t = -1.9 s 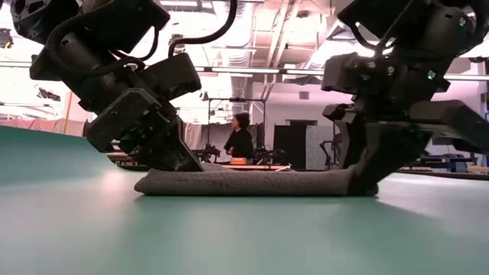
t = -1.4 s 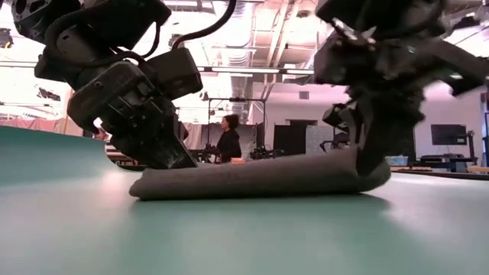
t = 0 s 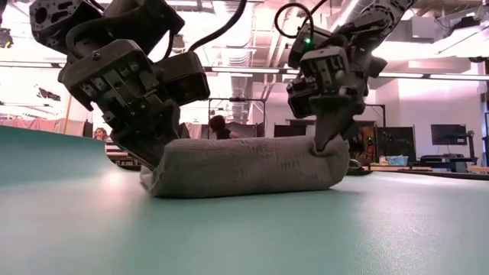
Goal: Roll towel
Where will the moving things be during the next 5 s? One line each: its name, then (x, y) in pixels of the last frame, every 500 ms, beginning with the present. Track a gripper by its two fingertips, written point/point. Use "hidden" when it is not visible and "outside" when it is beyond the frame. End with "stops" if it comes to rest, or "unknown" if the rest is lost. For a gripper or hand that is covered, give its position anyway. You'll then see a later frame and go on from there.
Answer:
gray towel: (246, 167) (229, 170) (219, 167) (216, 163) (216, 163) (215, 165) (213, 171) (211, 177) (221, 170) (217, 161) (215, 163)
robot's left gripper: (179, 203)/(179, 203) (175, 202)/(175, 202) (182, 164)/(182, 164) (191, 77)/(191, 77) (210, 92)/(210, 92) (215, 106)/(215, 106) (203, 140)/(203, 140) (173, 174)/(173, 174) (165, 183)/(165, 183) (186, 136)/(186, 136) (239, 83)/(239, 83)
robot's right gripper: (321, 148)/(322, 152) (304, 162)/(306, 165) (305, 191)/(307, 193) (303, 191)/(305, 193) (301, 191)/(303, 193) (299, 190)/(301, 192) (299, 191)/(301, 193) (296, 184)/(299, 188) (293, 145)/(297, 151) (286, 158)/(291, 165) (287, 166)/(291, 173)

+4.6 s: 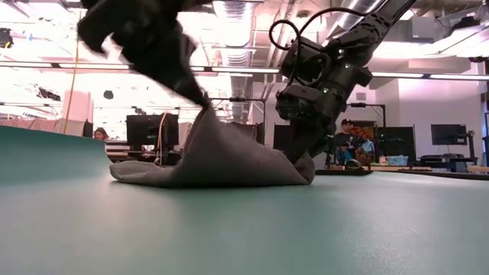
gray towel: (215, 160) (215, 164) (215, 170) (212, 176) (214, 175) (215, 174) (214, 175) (212, 177) (209, 177) (216, 176) (220, 172)
robot's left gripper: (208, 108)/(208, 108) (251, 78)/(251, 78) (232, 156)/(232, 156) (219, 181)/(219, 181) (206, 192)/(206, 192) (203, 194)/(203, 194) (201, 195)/(201, 195) (199, 197)/(199, 197) (187, 202)/(187, 202) (170, 202)/(170, 202) (170, 201)/(170, 201)
robot's right gripper: (286, 159)/(290, 166) (287, 166)/(291, 173) (289, 167)/(293, 174) (288, 165)/(292, 173) (282, 135)/(286, 147) (303, 121)/(303, 123) (295, 141)/(295, 142) (290, 162)/(290, 162) (290, 178)/(290, 179) (296, 181)/(296, 182) (277, 124)/(277, 125)

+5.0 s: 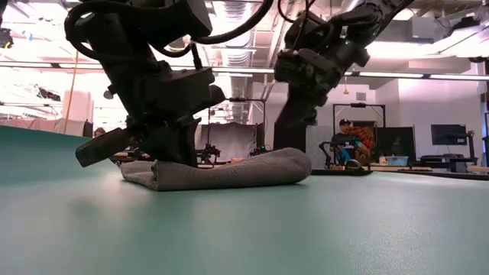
gray towel: (220, 172) (221, 172) (229, 171) (235, 170) (236, 170) (239, 173) stops
robot's left gripper: (170, 201)/(170, 201) (170, 202)/(170, 202) (182, 192)/(182, 192) (188, 176)/(188, 176) (188, 179)/(188, 179) (196, 181)/(196, 181) (198, 179)/(198, 179) (225, 118)/(225, 118) (196, 138)/(196, 138) (198, 163)/(198, 163) (187, 186)/(187, 186)
robot's right gripper: (277, 124)/(277, 125) (248, 148)/(248, 148) (268, 179)/(268, 179) (288, 191)/(288, 191) (277, 118)/(278, 118) (279, 137)/(279, 138) (282, 187)/(282, 187) (282, 195)/(282, 195) (282, 195)/(282, 195) (281, 194)/(281, 195) (269, 120)/(269, 121)

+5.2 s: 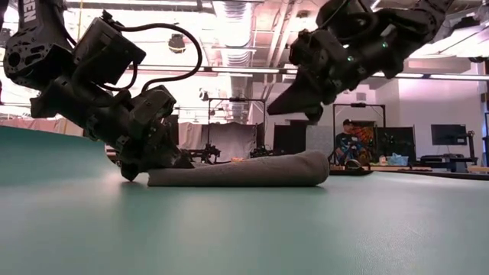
gray towel: (241, 172) (239, 176) (240, 176) (246, 177) (251, 178) (251, 177) (253, 173) (253, 173) (252, 174) (255, 174) (264, 172)
robot's left gripper: (185, 187)/(185, 187) (183, 190)/(183, 190) (179, 196)/(179, 196) (195, 188)/(195, 188) (194, 192)/(194, 192) (194, 192)/(194, 192) (193, 194)/(193, 194) (192, 194)/(192, 194) (192, 194)/(192, 194) (191, 195)/(191, 195) (215, 145)/(215, 145)
robot's right gripper: (269, 105)/(269, 105) (262, 175)/(262, 175) (280, 193)/(280, 193) (280, 199)/(280, 199) (289, 207)/(289, 207) (281, 175)/(281, 177) (309, 86)/(302, 91) (324, 114)/(303, 109) (322, 186)/(302, 169) (316, 192)/(313, 188) (329, 181)/(328, 181)

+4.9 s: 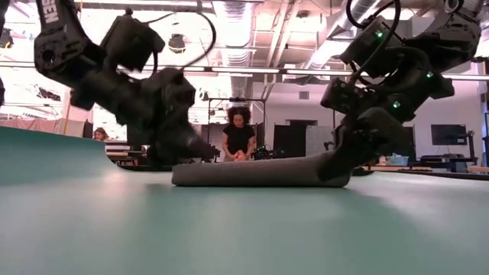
gray towel: (262, 172) (274, 171) (280, 172) (284, 171) (291, 172) (305, 170) (304, 165) (301, 166) (304, 166) stops
robot's left gripper: (212, 156)/(212, 156) (208, 158)/(208, 158) (203, 167)/(203, 167) (206, 158)/(206, 158) (219, 166)/(219, 166) (210, 209)/(210, 209) (215, 200)/(215, 200) (207, 199)/(207, 199) (201, 183)/(201, 183) (231, 88)/(231, 88) (280, 96)/(280, 96)
robot's right gripper: (327, 182)/(325, 182) (343, 180)/(340, 181) (351, 178)/(346, 179) (351, 168)/(347, 173) (356, 170)/(352, 174) (378, 163)/(374, 168) (374, 158)/(373, 164) (355, 152)/(358, 159) (363, 162)/(368, 168) stops

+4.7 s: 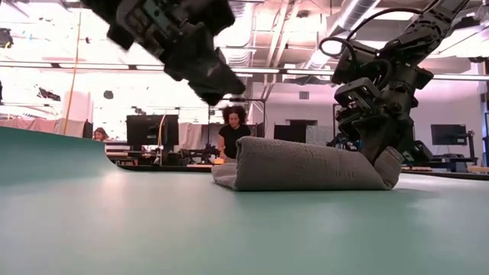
gray towel: (306, 167) (306, 167) (306, 169) (306, 172) (305, 173) (305, 172) (304, 173) (305, 176) (307, 177) (309, 175) (311, 173)
robot's left gripper: (242, 84)/(242, 84) (294, 97)/(294, 97) (282, 148)/(282, 148) (260, 175)/(260, 175) (243, 195)/(243, 195) (242, 196)/(242, 196) (242, 197)/(242, 197) (233, 200)/(233, 200) (217, 205)/(217, 205) stops
robot's right gripper: (364, 165)/(370, 171) (364, 166)/(369, 171) (364, 166)/(369, 172) (364, 166)/(369, 172) (354, 157)/(366, 172) (356, 118)/(362, 133) (349, 137)/(349, 138) (354, 179)/(354, 180) (376, 195)/(376, 196) (363, 167)/(364, 169) (396, 88)/(374, 97)

